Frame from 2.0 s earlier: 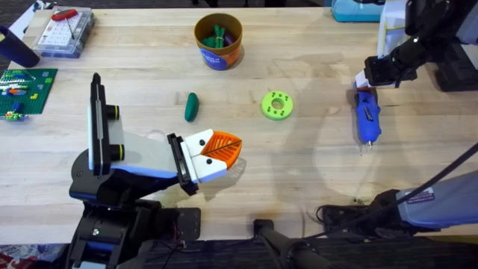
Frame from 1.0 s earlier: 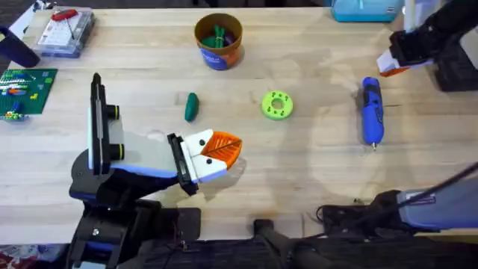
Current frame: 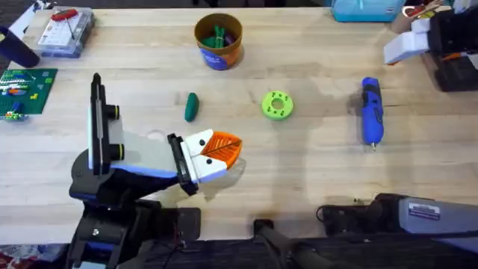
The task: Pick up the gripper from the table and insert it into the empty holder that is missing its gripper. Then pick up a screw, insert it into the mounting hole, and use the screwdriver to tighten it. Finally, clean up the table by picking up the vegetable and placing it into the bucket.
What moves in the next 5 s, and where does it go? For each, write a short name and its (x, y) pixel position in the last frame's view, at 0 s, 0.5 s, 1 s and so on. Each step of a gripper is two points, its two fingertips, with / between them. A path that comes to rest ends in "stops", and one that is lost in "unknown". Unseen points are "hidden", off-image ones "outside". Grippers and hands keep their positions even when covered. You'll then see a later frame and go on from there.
blue electric screwdriver: (372, 112) (372, 112) (372, 112) (371, 112) (371, 112) (378, 97) (397, 62) (404, 31) (364, 13) (335, 9) (311, 14)
right gripper: (389, 64)/(442, 60) (372, 88)/(418, 87) (358, 107)/(398, 109) (358, 106)/(391, 107) (357, 105)/(383, 106) (365, 87)/(387, 88) (386, 44)/(409, 46) (403, 10)/(426, 13) outside outside outside

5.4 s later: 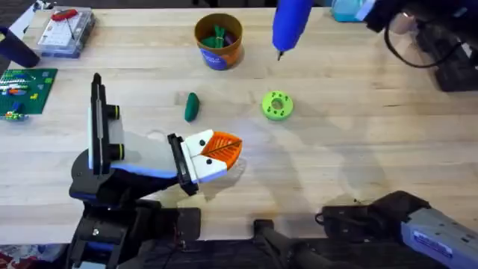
blue electric screwdriver: (292, 18) (254, 23) (216, 27) (201, 37) (199, 42) (194, 45) (187, 48) (186, 52) (182, 58) (176, 62) (171, 67)
right gripper: outside outside outside outside (178, 4)/(187, 0) (172, 11)/(182, 2) (164, 20)/(177, 5) (168, 44)/(178, 9) (169, 61)/(175, 19) (165, 71)/(171, 29) (161, 82)/(166, 40)

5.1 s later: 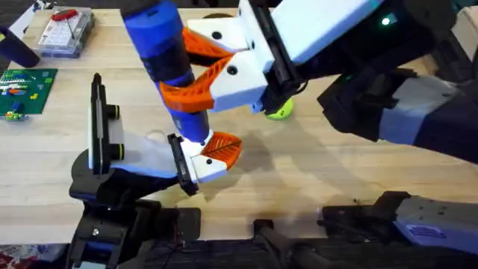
blue electric screwdriver: (170, 68) (171, 73) (173, 74) (173, 75) (172, 75) (172, 75) (172, 76) (172, 76) (173, 76) (172, 42) (208, 35)
right gripper: (160, 84)/(165, 42) (162, 87)/(166, 46) (163, 87)/(167, 47) (163, 87)/(167, 47) (163, 87)/(167, 48) (162, 89)/(167, 49) (162, 89)/(167, 49) (162, 89)/(167, 49) (162, 89)/(167, 49) (142, 18)/(155, 10) (175, 4)/(190, 0)

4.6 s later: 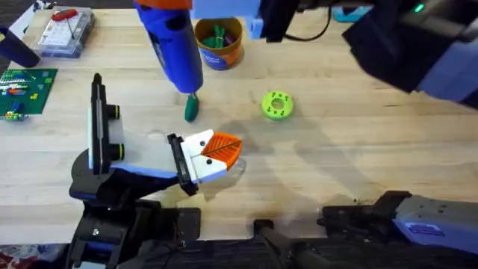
blue electric screwdriver: (172, 33) (217, 35) (287, 43) (331, 62) (343, 73) stops
left gripper: (241, 140)/(242, 142) (241, 140)/(242, 142) (241, 140)/(242, 142) (241, 140)/(242, 142) (241, 139)/(242, 143) (236, 132)/(244, 146) (212, 100)/(241, 133) (184, 72)/(212, 89) (189, 78)/(197, 89) (189, 95)/(197, 107) (187, 102)/(196, 110)
right gripper: (137, 1)/(152, 0) (184, 4)/(199, 0) (264, 44)/(276, 31) (311, 69)/(319, 55) (324, 78)/(333, 64) (322, 76)/(334, 58) (318, 59)/(334, 43) outside (331, 45)/(343, 27) (315, 66)/(339, 44) (315, 66)/(339, 44)

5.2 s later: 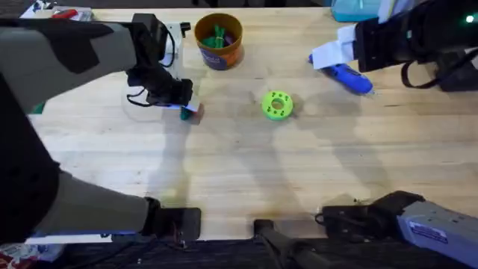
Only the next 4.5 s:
green toy cucumber: (187, 106) (184, 69) (200, 18) (218, 13) (228, 30) (229, 34) stops
left gripper: (187, 105)/(196, 111) (181, 69)/(191, 73) (197, 19)/(207, 22) (215, 17)/(226, 23) (220, 22)/(235, 32) (201, 47)/(215, 64) (196, 55)/(209, 73) (195, 55)/(209, 73) (196, 64)/(207, 81) (186, 80)/(200, 90)
right gripper: (315, 66)/(339, 44) (315, 66)/(339, 44) (315, 66)/(339, 44) (315, 66)/(339, 44) (315, 66)/(339, 44) (315, 66)/(339, 44) (315, 66)/(339, 44) (315, 66)/(339, 44) (323, 71)/(350, 54) (335, 82)/(364, 73)

